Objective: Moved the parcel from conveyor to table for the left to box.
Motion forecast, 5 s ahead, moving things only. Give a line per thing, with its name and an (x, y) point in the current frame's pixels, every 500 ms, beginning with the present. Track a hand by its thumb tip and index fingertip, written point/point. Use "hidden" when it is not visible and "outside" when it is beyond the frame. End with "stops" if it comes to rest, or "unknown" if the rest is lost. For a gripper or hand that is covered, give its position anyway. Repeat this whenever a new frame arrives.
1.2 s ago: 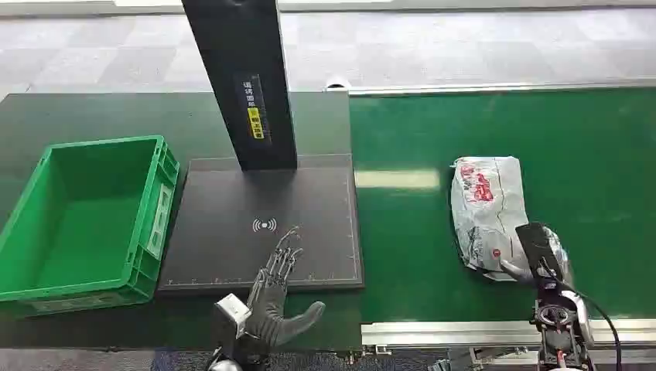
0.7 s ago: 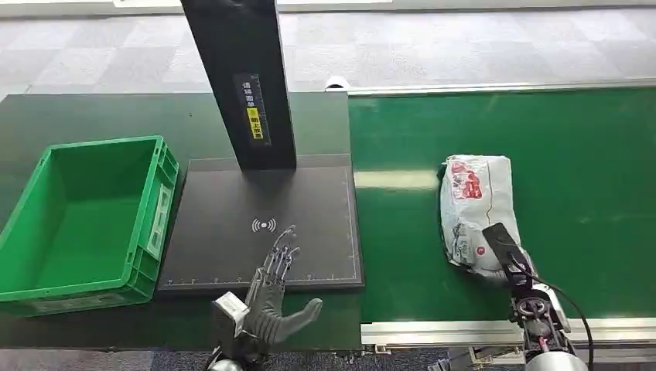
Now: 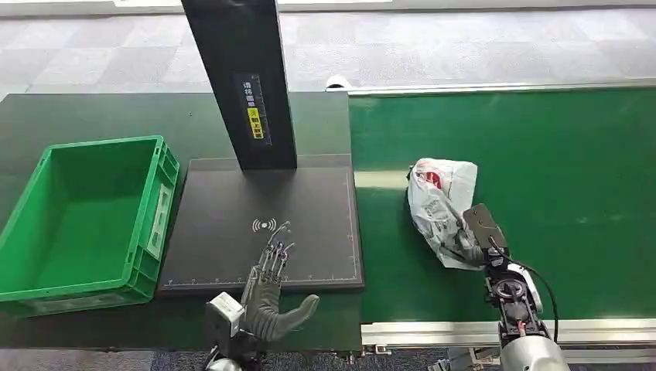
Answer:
white parcel bag with red print: (446, 211) (409, 172) (355, 189) (324, 217) (326, 229) stops
left robot hand: (315, 298)/(288, 223) (282, 275)/(243, 203) (256, 255)/(208, 188) (241, 243)/(187, 179) (230, 236)/(172, 174) (253, 249)/(207, 181) (309, 288)/(306, 219) (362, 325)/(398, 255) (383, 321)/(410, 250) (413, 306)/(428, 237) (381, 299)/(405, 241)
right robot hand: (453, 235)/(473, 212) (456, 196)/(472, 181) (407, 209)/(422, 191) (360, 233)/(377, 200) (343, 253)/(365, 194) (362, 265)/(403, 168) (431, 289)/(489, 167) (496, 310)/(568, 170) (505, 297)/(579, 157) (515, 279)/(594, 141) (515, 269)/(591, 133)

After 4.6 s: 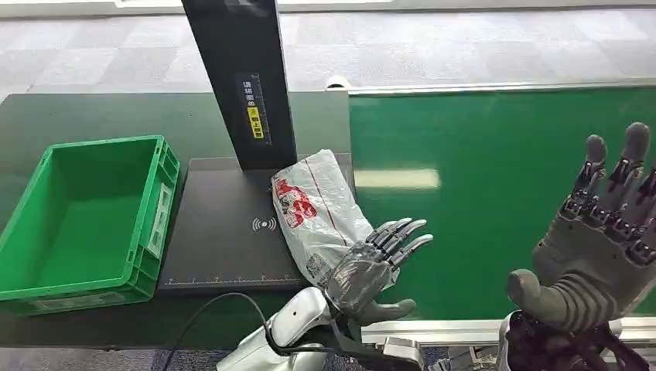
white parcel bag with red print: (325, 230) (326, 230) (324, 223) (322, 210) (320, 197) (226, 131) (121, 113) (123, 133) (118, 147) (87, 134) (90, 139)
second white parcel bag: hidden hidden hidden hidden (650, 230) (647, 231) (643, 232) (640, 237) (637, 241) (631, 243) (625, 244)
left robot hand: (413, 304)/(432, 238) (373, 298)/(399, 242) (352, 291)/(366, 237) (347, 262)/(351, 221) (342, 234)/(335, 206) (262, 188)/(232, 147) (167, 140)/(133, 115) (135, 147)/(97, 138) (104, 146)/(61, 150) (73, 117)/(30, 126) (80, 112)/(19, 106)
right robot hand: (516, 277)/(596, 138) (515, 267)/(589, 132) (509, 255)/(579, 130) (508, 254)/(576, 133) (506, 252)/(572, 135) (502, 263)/(568, 156) (511, 272)/(578, 163) (510, 261)/(575, 159) (510, 250)/(573, 155) (515, 242)/(580, 154) (513, 240)/(577, 157)

